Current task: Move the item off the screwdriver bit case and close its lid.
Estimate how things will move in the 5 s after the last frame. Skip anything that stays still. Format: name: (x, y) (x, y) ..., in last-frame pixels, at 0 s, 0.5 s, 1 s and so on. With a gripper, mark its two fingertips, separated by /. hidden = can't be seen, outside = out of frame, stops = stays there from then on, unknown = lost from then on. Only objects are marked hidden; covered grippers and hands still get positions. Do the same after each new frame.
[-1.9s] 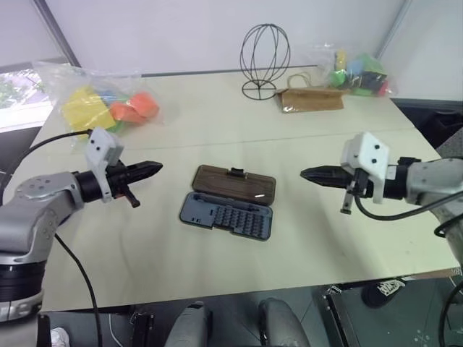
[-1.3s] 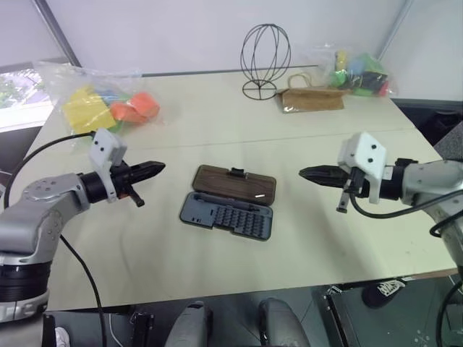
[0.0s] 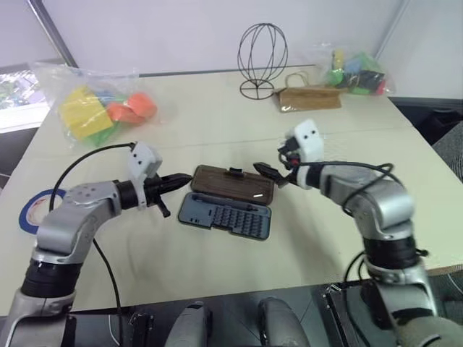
screwdriver bit case with translucent brown lid: (227, 202) (227, 202) (229, 203) (228, 204) (225, 205) (222, 208) (219, 212) (219, 214) (222, 213) stops
left gripper: (192, 176)/(192, 179) (191, 181)/(191, 183) (189, 180)/(189, 182) (188, 180)/(188, 182) (188, 178)/(188, 180) (188, 176)/(188, 178) (187, 176)/(187, 178) (187, 176)/(187, 178) (193, 195)/(193, 197) (198, 219)/(198, 221) (201, 225)/(201, 227)
right gripper: (254, 163)/(253, 166) (259, 181)/(258, 183) (264, 185)/(263, 187) (262, 185)/(262, 188) (252, 182)/(251, 184) (241, 179)/(240, 181) (237, 180)/(236, 183) (238, 185)/(237, 188) (238, 172)/(237, 174) (236, 168)/(235, 170) (234, 173)/(233, 176)

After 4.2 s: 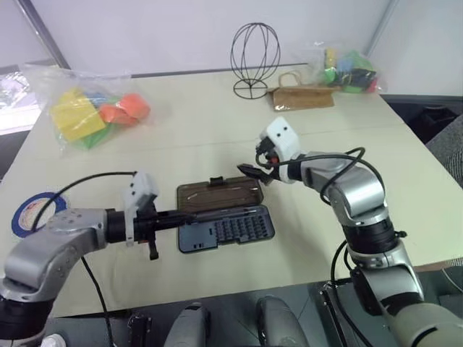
screwdriver bit case with translucent brown lid: (223, 213) (223, 213) (223, 213) (223, 213) (222, 211) (223, 212) (221, 211) (217, 207) (215, 205) (217, 201) (220, 197)
left gripper: (196, 215)/(196, 218) (199, 222)/(199, 224) (202, 228)/(202, 230) (201, 227)/(201, 230) (200, 226)/(200, 228) (199, 223)/(199, 225) (199, 222)/(199, 224) (198, 220)/(198, 222) (195, 210)/(195, 212) (184, 174)/(184, 176) (168, 155)/(168, 157)
right gripper: (237, 165)/(237, 167) (235, 170)/(234, 172) (233, 176)/(232, 178) (234, 181)/(234, 183) (234, 182)/(234, 184) (235, 182)/(235, 184) (235, 182)/(235, 184) (235, 182)/(235, 184) (235, 183)/(235, 185) (231, 177)/(231, 179) (231, 172)/(231, 174)

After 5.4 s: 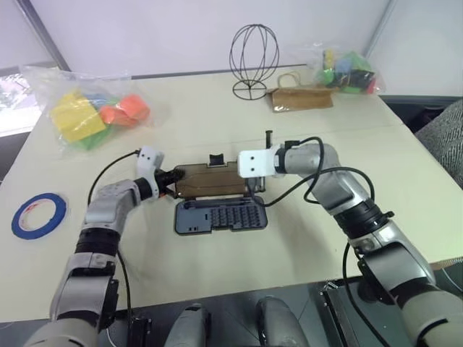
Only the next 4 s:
screwdriver bit case with translucent brown lid: (219, 197) (222, 200) (223, 207) (225, 215) (225, 216) (224, 216) (224, 217) stops
left gripper: (185, 171)/(185, 173) (193, 175)/(193, 177) (193, 179)/(193, 181) (194, 190)/(194, 192) (208, 185)/(208, 187) (221, 180)/(221, 182) (223, 187)/(223, 189) (224, 193)/(224, 195) (226, 198)/(226, 200)
right gripper: (228, 172)/(228, 174) (228, 173)/(228, 175) (259, 175)/(259, 177) (272, 184)/(272, 185) (251, 212)/(251, 214) (230, 241)/(230, 243) (224, 241)/(224, 243) (222, 237)/(222, 240) (223, 233)/(222, 236)

